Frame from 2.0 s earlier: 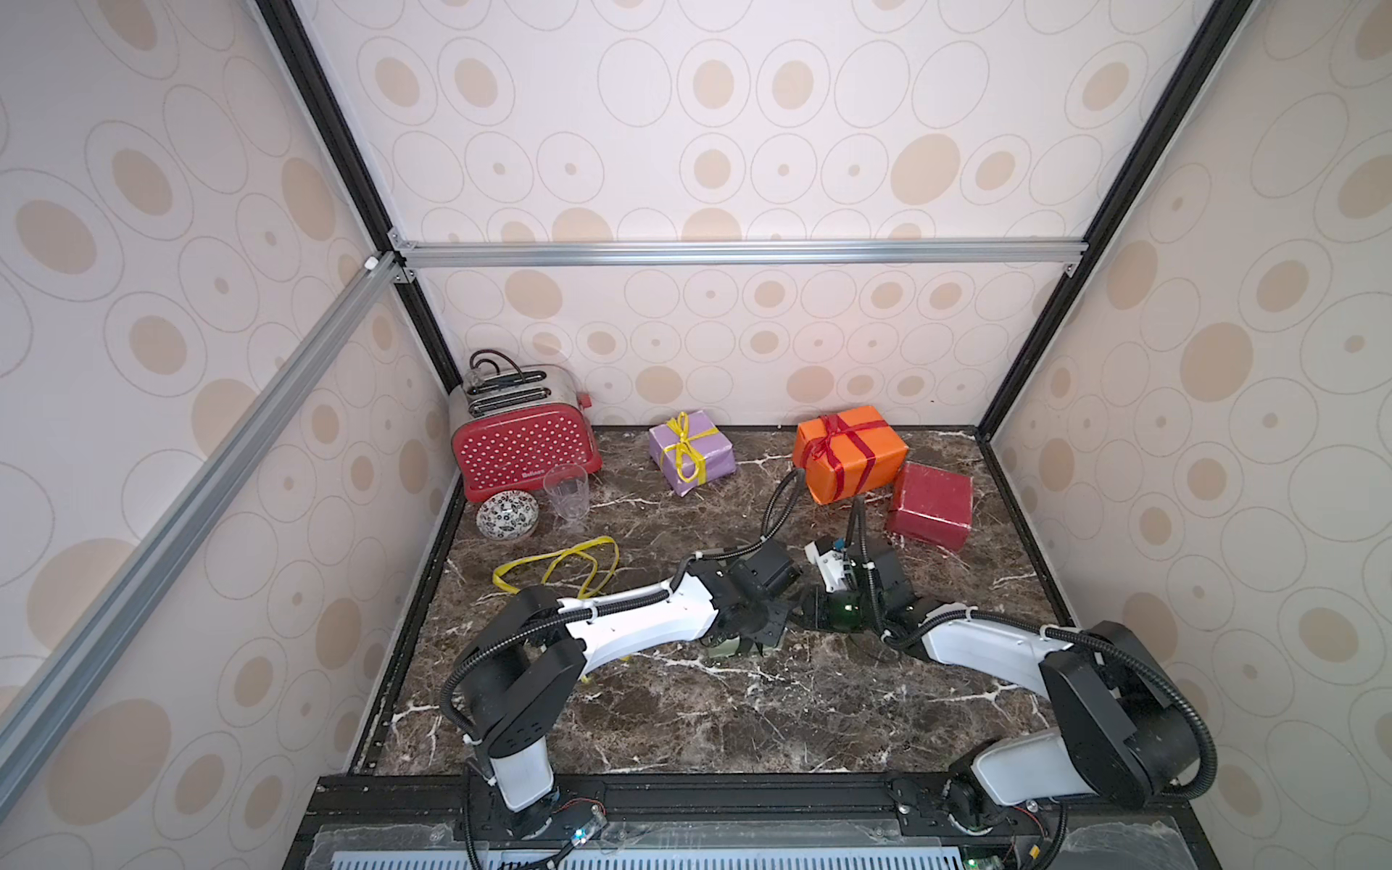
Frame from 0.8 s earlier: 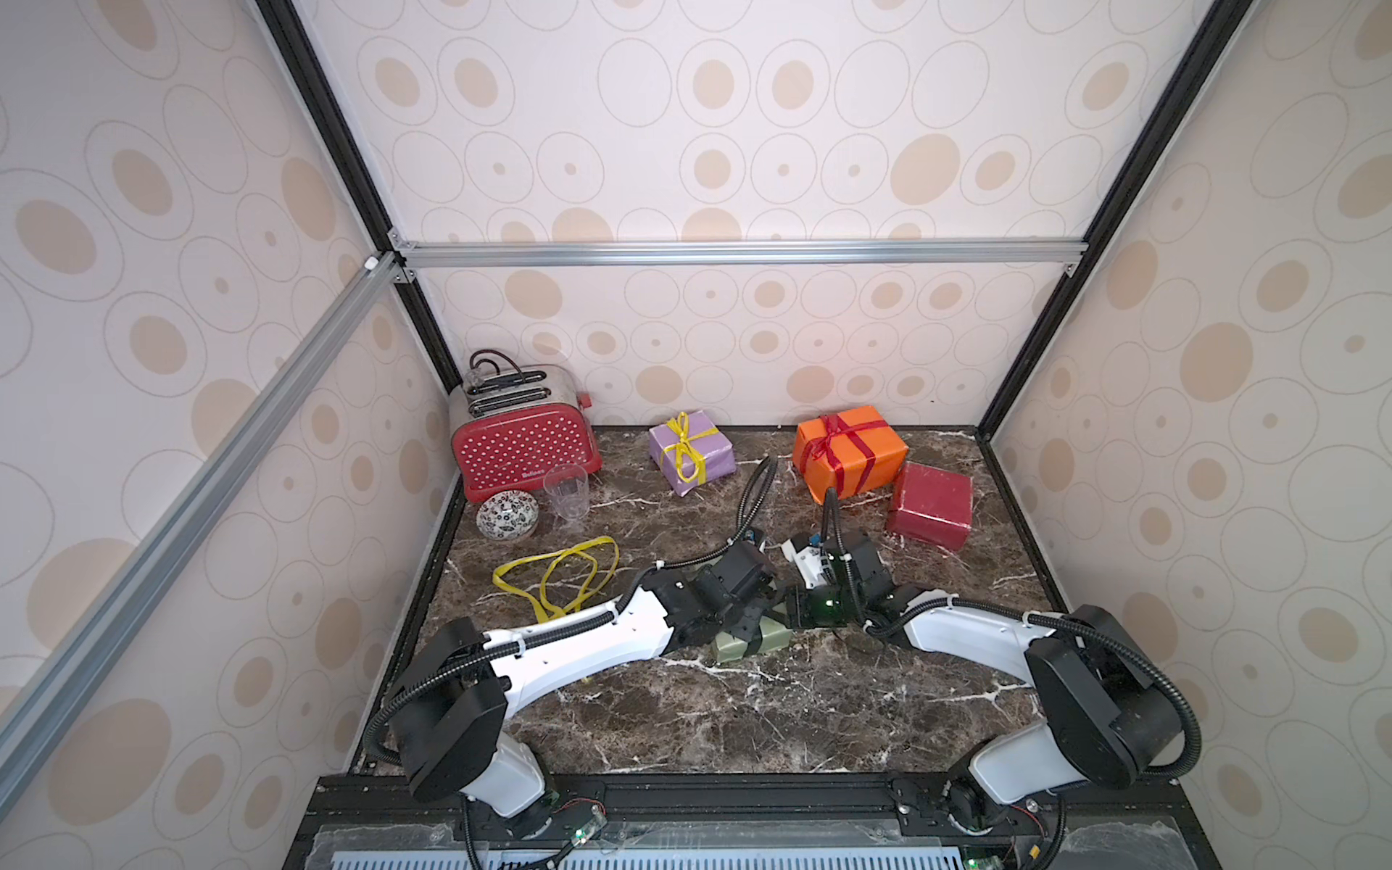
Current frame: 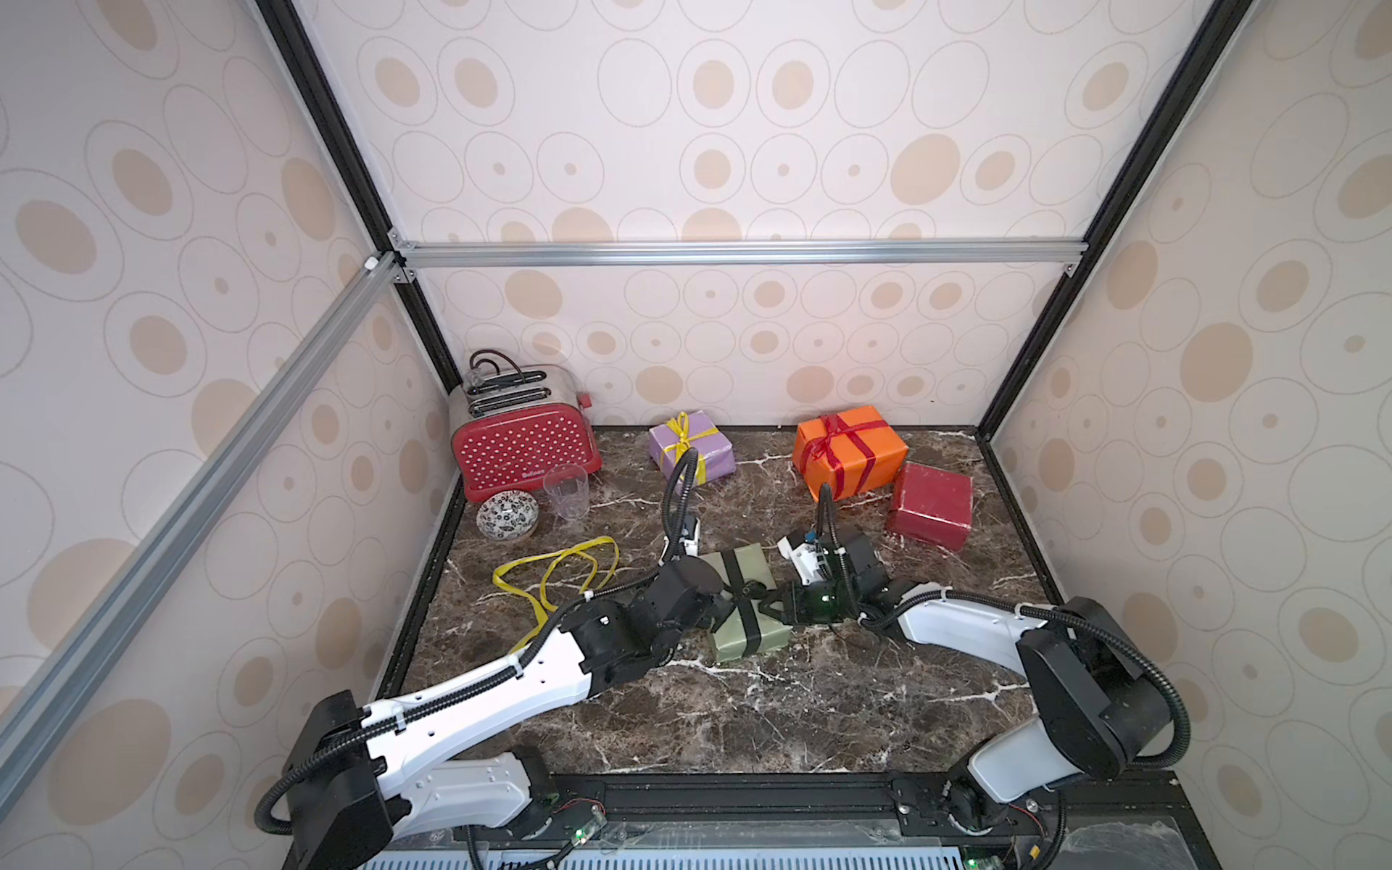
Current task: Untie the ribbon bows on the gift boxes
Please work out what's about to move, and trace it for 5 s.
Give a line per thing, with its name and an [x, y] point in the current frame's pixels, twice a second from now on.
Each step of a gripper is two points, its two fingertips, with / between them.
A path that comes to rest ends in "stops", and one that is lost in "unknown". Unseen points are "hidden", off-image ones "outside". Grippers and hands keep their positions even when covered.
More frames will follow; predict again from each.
robot's left gripper: [694, 569]/[694, 569] [653, 558]/[653, 558] [624, 550]/[624, 550] [659, 532]/[659, 532] [749, 483]/[758, 482] [713, 516]/[756, 513] [692, 606]/[724, 605] [725, 617]/[728, 618] [693, 599]/[693, 599] [606, 592]/[639, 587] [615, 601]/[651, 595]
robot's right gripper: [761, 608]/[761, 608] [759, 606]/[759, 606] [758, 606]/[758, 606] [757, 605]/[757, 605] [757, 605]/[757, 605] [767, 609]/[771, 609] [773, 602]/[796, 598] [754, 588]/[770, 576] [748, 594]/[761, 583] [740, 604]/[752, 594] [749, 608]/[760, 596]

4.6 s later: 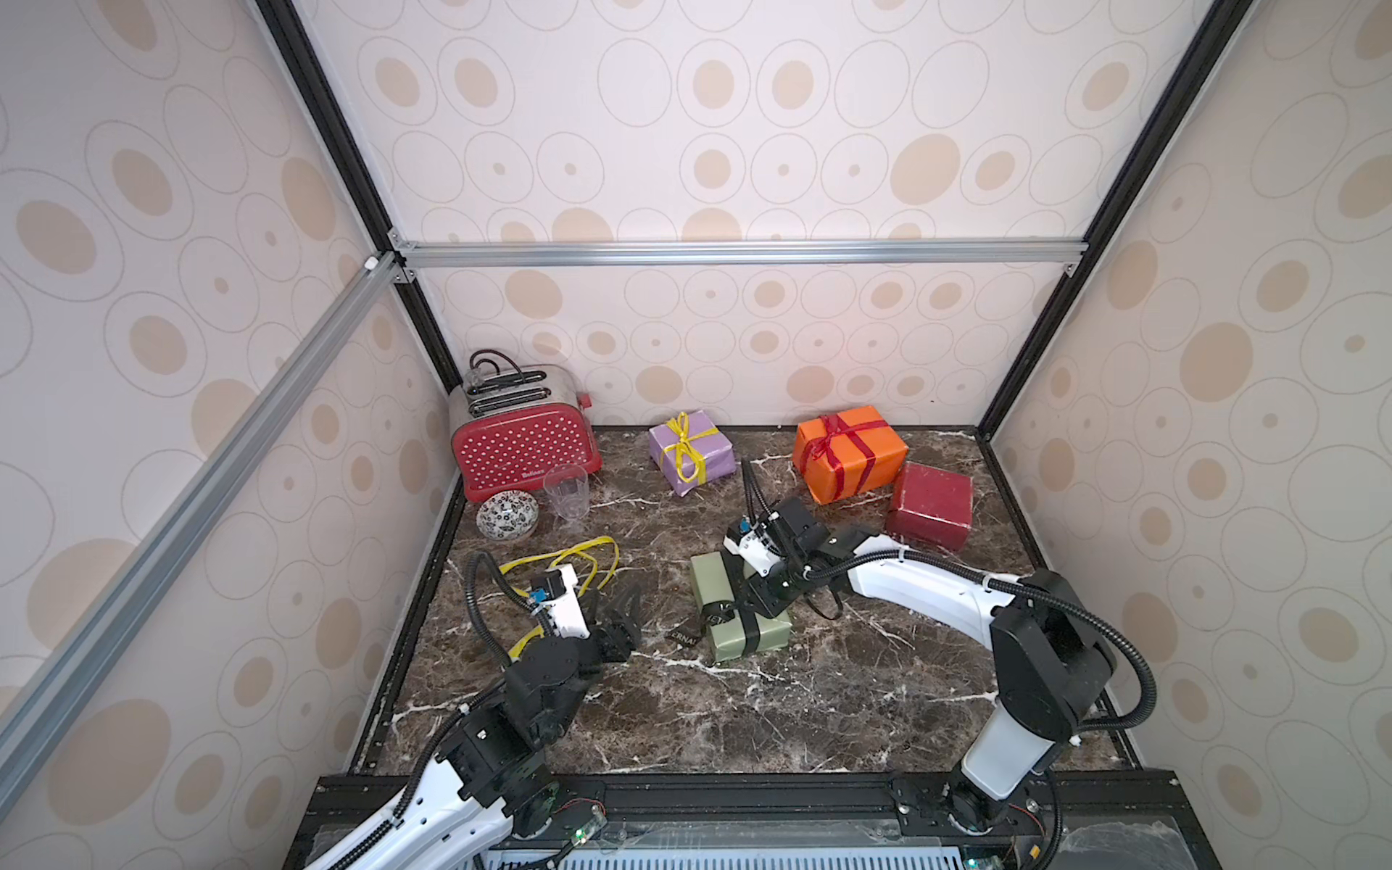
black ribbon: [733, 602] [733, 602] [733, 602] [735, 594] [744, 586] [757, 592] [773, 596] [779, 598] stops
robot's left gripper: [605, 593]/[639, 587] [616, 602]/[653, 596] [617, 602]/[655, 596] [618, 600]/[656, 595] [619, 600]/[657, 595] [620, 601]/[657, 596] [620, 601]/[657, 596] [632, 601]/[670, 598] [729, 615]/[766, 629] [782, 585]/[820, 607] [793, 594]/[811, 610]
robot's right gripper: [742, 603]/[753, 594] [746, 610]/[758, 599] [752, 598]/[752, 598] [761, 578]/[761, 578] [790, 588]/[790, 588] [822, 587]/[822, 587] [855, 609]/[855, 609] [850, 595]/[863, 607] [838, 592]/[853, 600] [834, 602]/[848, 610] [833, 603]/[847, 611]

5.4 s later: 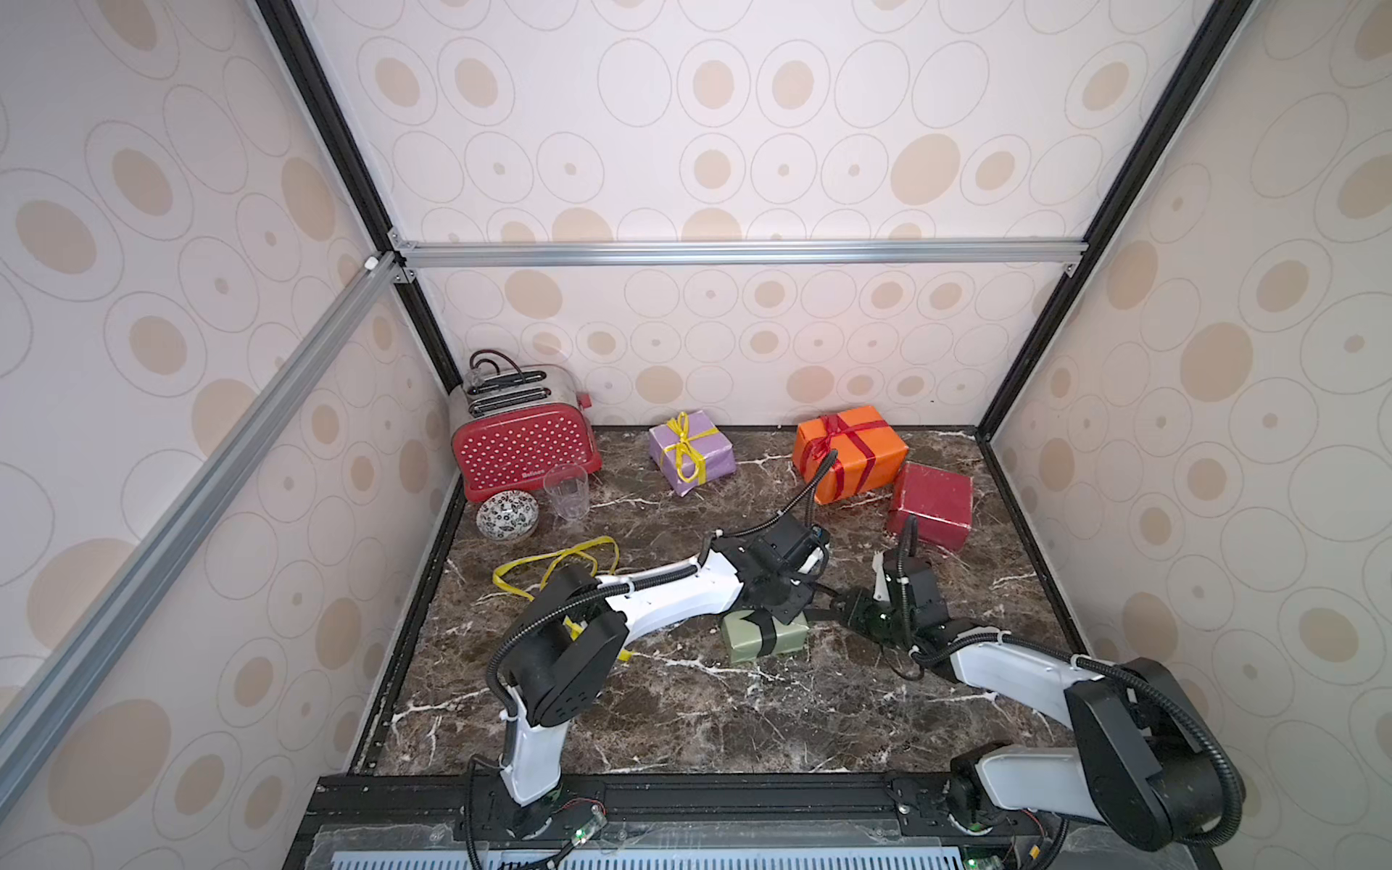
black ribbon: [785, 596] [783, 596] [780, 594] [770, 594] [770, 592] [770, 592] [770, 592] [765, 589] [758, 586] stops
robot's left gripper: [794, 595]/[795, 596] [795, 588]/[795, 588] [788, 566]/[788, 566] [736, 537]/[739, 538] [739, 537]/[765, 545] [765, 548]/[790, 561] [770, 553]/[774, 555] [736, 534]/[737, 534] [667, 543]/[676, 543] [631, 556]/[685, 548] [630, 597]/[681, 587]
robot's right gripper: [832, 602]/[846, 610] [832, 602]/[846, 610] [832, 603]/[846, 611] [831, 602]/[845, 609] [831, 602]/[845, 610] [831, 603]/[845, 611] [831, 603]/[845, 611] [831, 603]/[845, 611] [830, 603]/[845, 611] [834, 598]/[853, 608] [841, 544]/[866, 550]

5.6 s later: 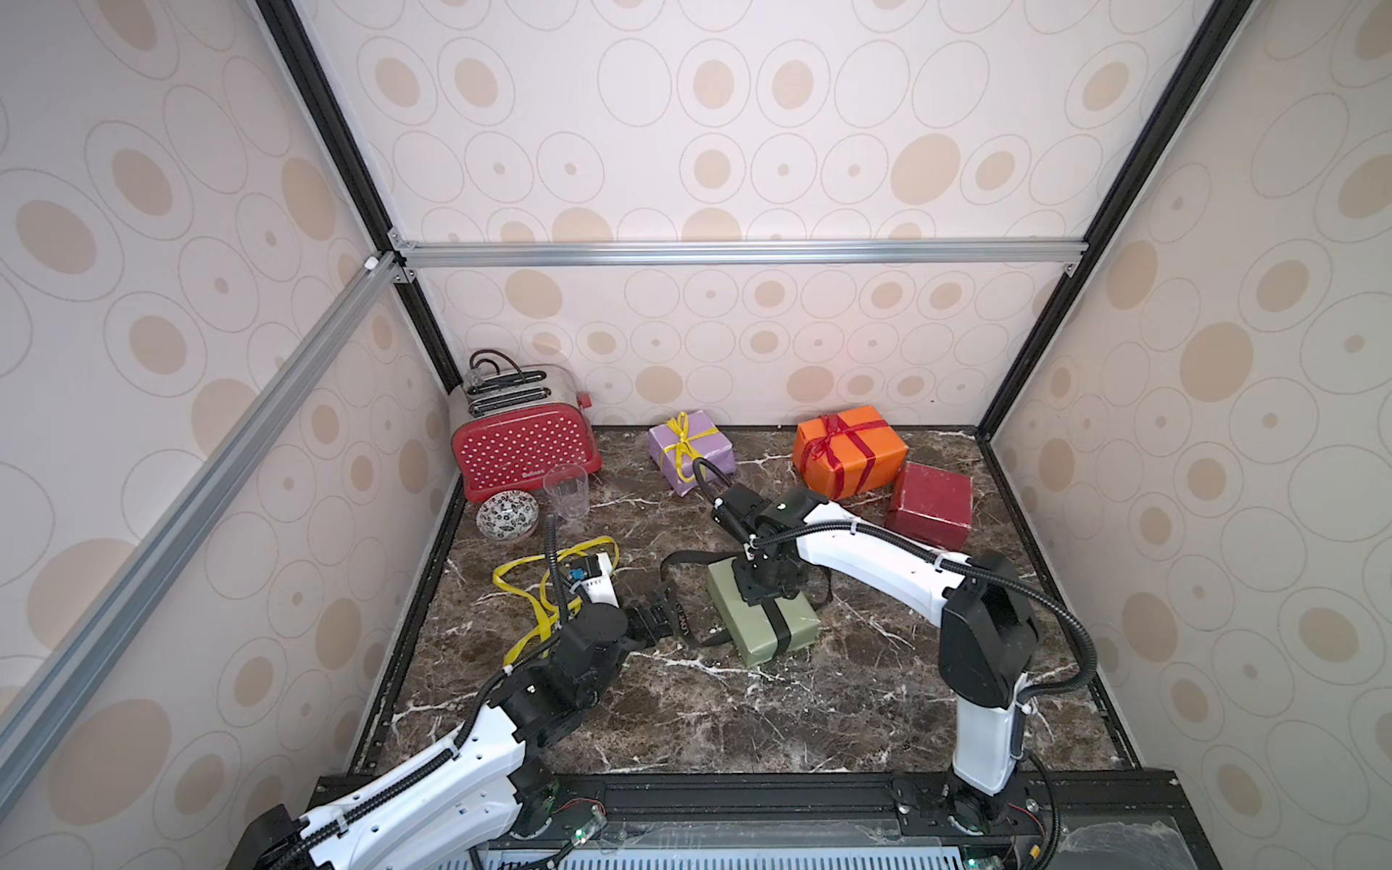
green gift box: [763, 607] [763, 607] [757, 609] [731, 613] [731, 598] [735, 594] [750, 588] [753, 597] stops
black ribbon: [746, 592] [746, 592] [744, 594] [729, 592] [722, 572] [735, 544] [750, 496] [766, 467] [790, 476] [814, 485] [835, 495]
robot's left gripper: [629, 600]/[674, 583] [624, 599]/[669, 582] [622, 600]/[666, 581] [622, 601]/[666, 582] [625, 603]/[670, 584] [632, 605]/[677, 588] [640, 605]/[685, 590] [643, 603]/[688, 589] [659, 601]/[705, 592] [731, 554]/[767, 561] [819, 470]/[845, 496]
robot's right gripper: [752, 597]/[772, 592] [756, 605]/[772, 601] [757, 606]/[757, 606] [727, 605]/[727, 605] [727, 544]/[727, 544] [749, 438]/[749, 438] [765, 361]/[765, 361] [790, 288]/[790, 288] [865, 222]/[865, 222] [882, 262]/[882, 262] [873, 325]/[873, 325]

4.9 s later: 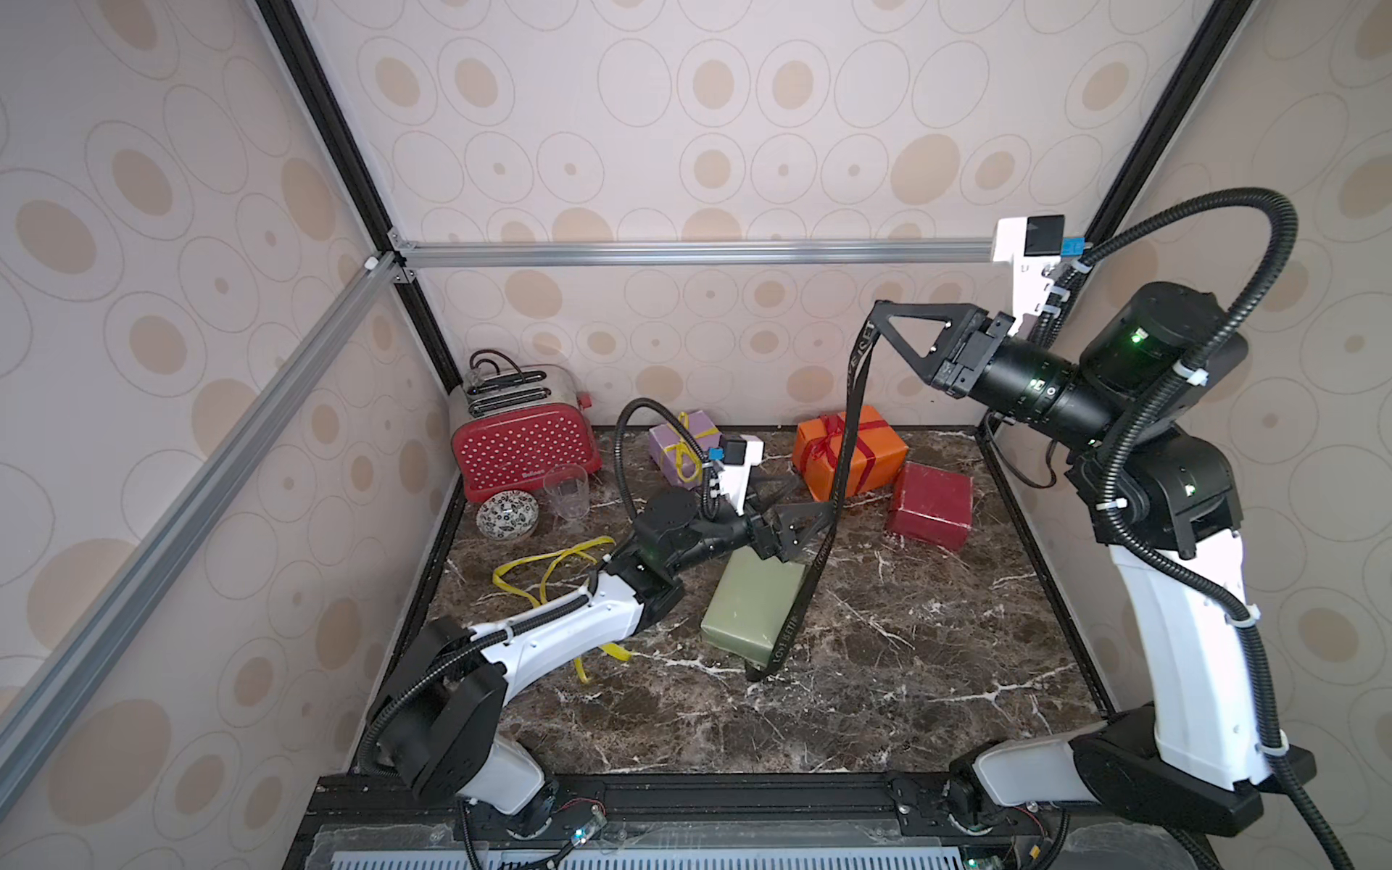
black ribbon: [833, 492] [844, 509] [849, 518] [849, 523] [850, 528] [833, 500] [798, 453] [698, 419] [618, 474] [599, 572] [589, 614]
robot's left gripper: [799, 484]/[827, 507] [856, 470]/[867, 499] [801, 477]/[825, 503] [844, 488]/[856, 526] [862, 487]/[877, 514] [861, 482]/[861, 482] [816, 401]/[816, 401] [692, 275]/[692, 275] [549, 347]/[549, 347] [539, 525]/[549, 524] [533, 598]/[593, 589]
robot's right gripper: [875, 311]/[875, 311] [893, 344]/[893, 344] [901, 362]/[901, 362] [896, 365]/[896, 365] [887, 371]/[887, 371] [894, 411]/[894, 411] [884, 515]/[916, 518] [854, 562]/[890, 569] [839, 579]/[875, 585] [854, 569]/[893, 577] [864, 573]/[898, 583]

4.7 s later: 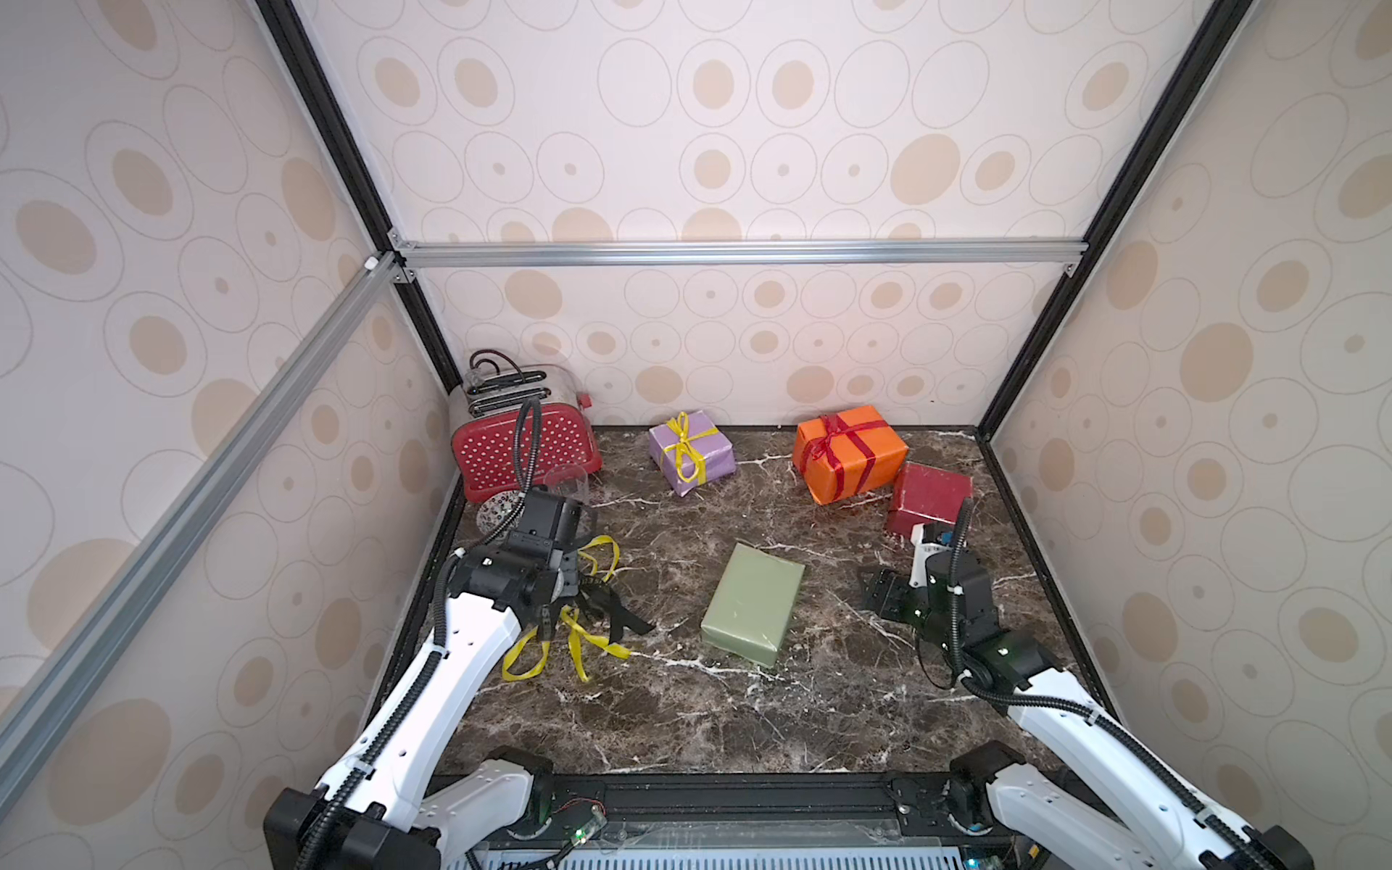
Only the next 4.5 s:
green gift box: [753, 605] [754, 604] [756, 603] [793, 589] [858, 569] [882, 559] [896, 548] [902, 546] stops
robot's left gripper: [522, 569]/[559, 564] [539, 595]/[599, 584] [506, 578]/[571, 562] [532, 578]/[594, 567] [538, 579]/[599, 569] [539, 579]/[600, 569] [539, 579]/[600, 570] [545, 580]/[605, 571] [561, 589]/[616, 582] [638, 475]/[673, 473]
robot's right gripper: [861, 569]/[896, 577] [808, 575]/[845, 577] [631, 618]/[667, 609] [697, 608]/[733, 606] [776, 582]/[812, 587] [829, 587]/[865, 597] [877, 584]/[912, 601] [873, 568]/[903, 588] [783, 587]/[809, 590] [778, 581]/[804, 586]

